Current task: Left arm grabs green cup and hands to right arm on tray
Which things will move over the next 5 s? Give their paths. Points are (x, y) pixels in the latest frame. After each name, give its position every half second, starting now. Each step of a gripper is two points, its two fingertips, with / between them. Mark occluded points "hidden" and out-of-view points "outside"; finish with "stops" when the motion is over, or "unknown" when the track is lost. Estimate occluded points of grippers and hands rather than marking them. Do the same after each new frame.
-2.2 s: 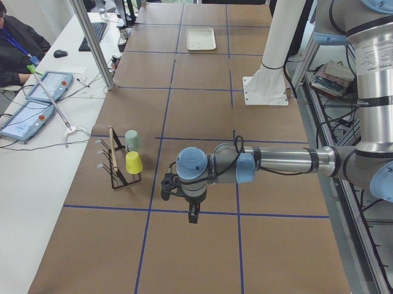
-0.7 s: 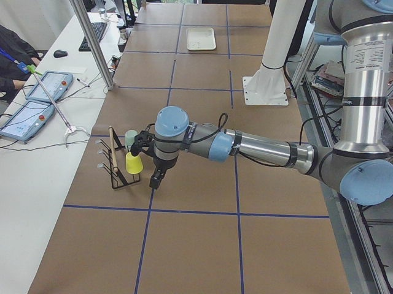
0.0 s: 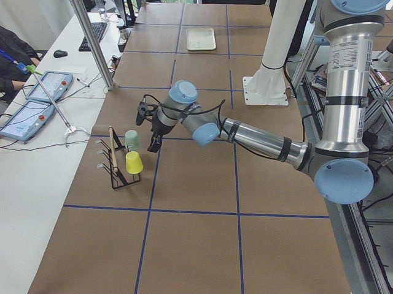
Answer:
robot's left gripper: (150, 151)/(153, 133) (150, 136)/(151, 121) (141, 135)/(142, 122) (133, 139)/(134, 126) (129, 139)/(130, 126) (131, 142)/(132, 129) stops

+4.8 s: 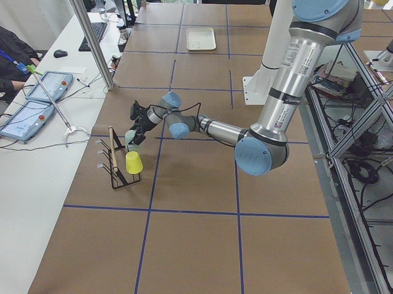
pale green cup: (132, 140) (130, 137) (127, 135) (126, 132) (129, 124) (139, 110) (152, 94) (162, 81) hidden hidden hidden
robot's left gripper: (130, 144)/(131, 131) (129, 143)/(130, 133) (126, 141)/(127, 131) (123, 135)/(124, 125) (127, 129)/(128, 119) (133, 117)/(133, 105) (151, 101)/(149, 89) (167, 83)/(163, 72) (182, 69)/(179, 58) (193, 58)/(191, 47) (200, 55)/(198, 44)
robot's right gripper: (211, 3)/outside (211, 3)/outside (211, 2)/outside (211, 2)/outside (210, 2)/outside (204, 2)/outside (197, 7)/(197, 4) (195, 13)/(195, 14) (198, 11)/(198, 15) (204, 14)/(204, 23) (213, 22)/(214, 35)

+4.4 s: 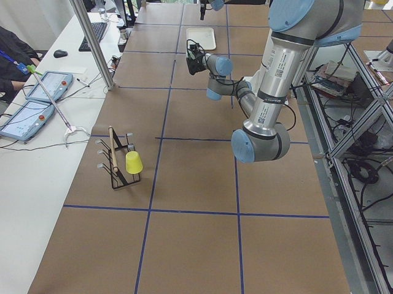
pale green cup: hidden hidden hidden (207, 52) (211, 50) (213, 50) stops
robot's left gripper: (191, 60)/(189, 49) (198, 55)/(196, 44) (204, 56)/(201, 46) (208, 57)/(205, 47) (211, 58)/(209, 47) stops
robot's right gripper: (202, 12)/(202, 20) (212, 20)/(212, 32) (215, 26)/(216, 39) (213, 27)/(214, 41) (212, 29)/(213, 43) (211, 31)/(213, 45) (210, 32)/(212, 45) (210, 33)/(212, 45) (211, 39)/(211, 43) stops

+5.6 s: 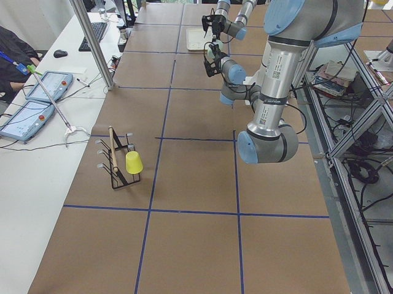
pale green cup: (216, 48) (216, 48) (216, 48) (217, 48) (217, 48) (217, 48) (216, 48) (206, 48) (198, 45) (193, 37) (195, 31)
robot's left gripper: (213, 56)/(211, 46) (213, 56)/(210, 46) (213, 56)/(210, 46) (215, 58)/(211, 44) (214, 58)/(211, 43) (201, 58)/(198, 43) (179, 66)/(175, 50) (164, 85)/(161, 68) (160, 111)/(160, 94) (164, 147)/(171, 131) (171, 188)/(179, 168)
robot's right gripper: (213, 41)/(213, 45) (213, 41)/(214, 45) (213, 42)/(214, 45) (214, 43)/(214, 44) (215, 43)/(215, 43) (216, 42)/(216, 43) (216, 42)/(216, 42) (207, 44)/(207, 45) (195, 44)/(195, 44) (193, 37)/(193, 37) (196, 24)/(196, 24)

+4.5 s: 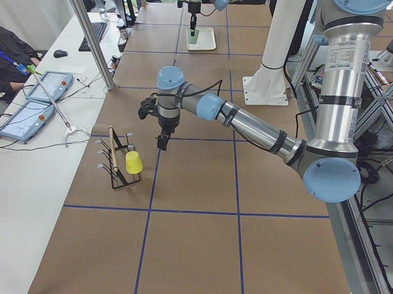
pale green cup: (193, 36) (195, 30) (198, 25) (200, 20) (200, 29) (201, 32) stops
robot's left gripper: (164, 149)/(171, 133) (172, 190)/(180, 170) (180, 194)/(186, 173) (180, 193)/(186, 172) (180, 194)/(186, 173) (180, 194)/(186, 173) (179, 194)/(186, 173) (179, 194)/(186, 173) (180, 195)/(186, 174) (187, 203)/(192, 181) (192, 209)/(196, 187)
robot's right gripper: (193, 36)/(193, 36) (196, 23)/(196, 23) (201, 16)/(201, 15) (201, 25)/(201, 24) (202, 32)/(202, 31) (203, 35)/(203, 35) (203, 37)/(202, 35) (201, 34)/(200, 28) (201, 19)/(199, 13) (208, 4)/outside (210, 2)/outside

